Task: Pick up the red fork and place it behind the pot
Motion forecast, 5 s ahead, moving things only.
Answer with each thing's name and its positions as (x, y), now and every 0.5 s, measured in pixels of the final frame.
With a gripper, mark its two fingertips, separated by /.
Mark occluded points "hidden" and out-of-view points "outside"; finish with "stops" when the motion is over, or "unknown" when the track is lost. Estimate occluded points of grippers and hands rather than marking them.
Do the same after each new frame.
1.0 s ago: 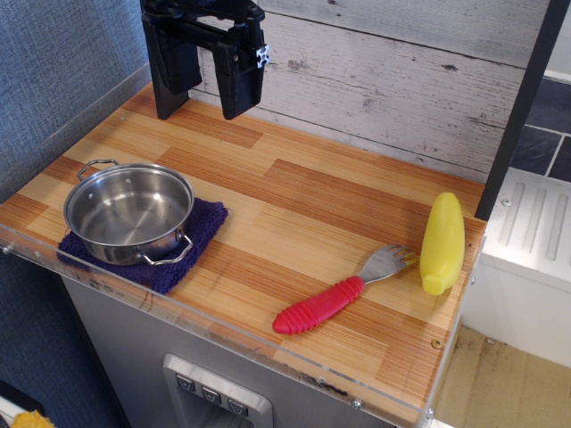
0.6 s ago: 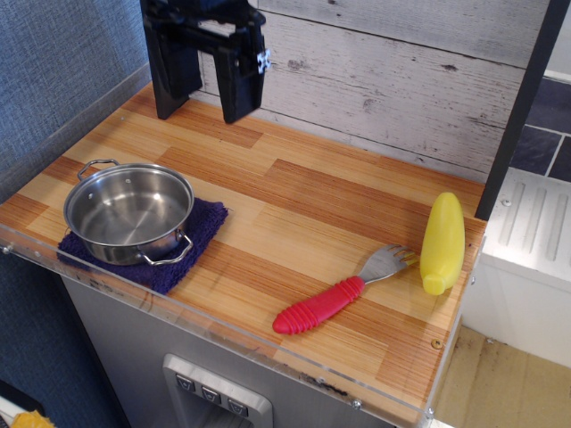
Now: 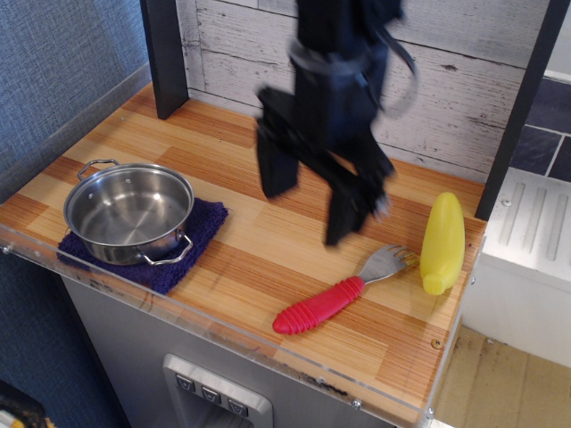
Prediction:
fork with red handle: (344, 292) (344, 292) (344, 292) (345, 292) (347, 293) (349, 287) (349, 258) (343, 216) (307, 158) (275, 143) (243, 128)
black robot gripper: (278, 193)/(337, 243) (281, 257)/(331, 316) (288, 277)/(335, 334) (297, 293)/(339, 348) (307, 307)/(340, 347) (310, 311)/(334, 332) (310, 282)/(338, 306) (314, 247)/(351, 263) (289, 200)/(330, 200) (272, 181)/(305, 173) (255, 162)/(280, 145)

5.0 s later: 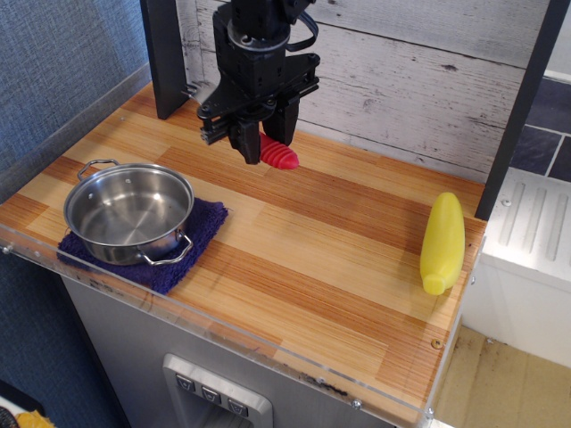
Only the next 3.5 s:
fork with red handle: (243, 128) (240, 141) (236, 153) stops
black robot gripper: (255, 162)/(280, 145) (252, 171)/(275, 154) (250, 180)/(269, 162) (245, 188)/(273, 160) (240, 201)/(275, 169) (225, 165)/(263, 128) (211, 129)/(252, 88) (199, 100)/(243, 55)

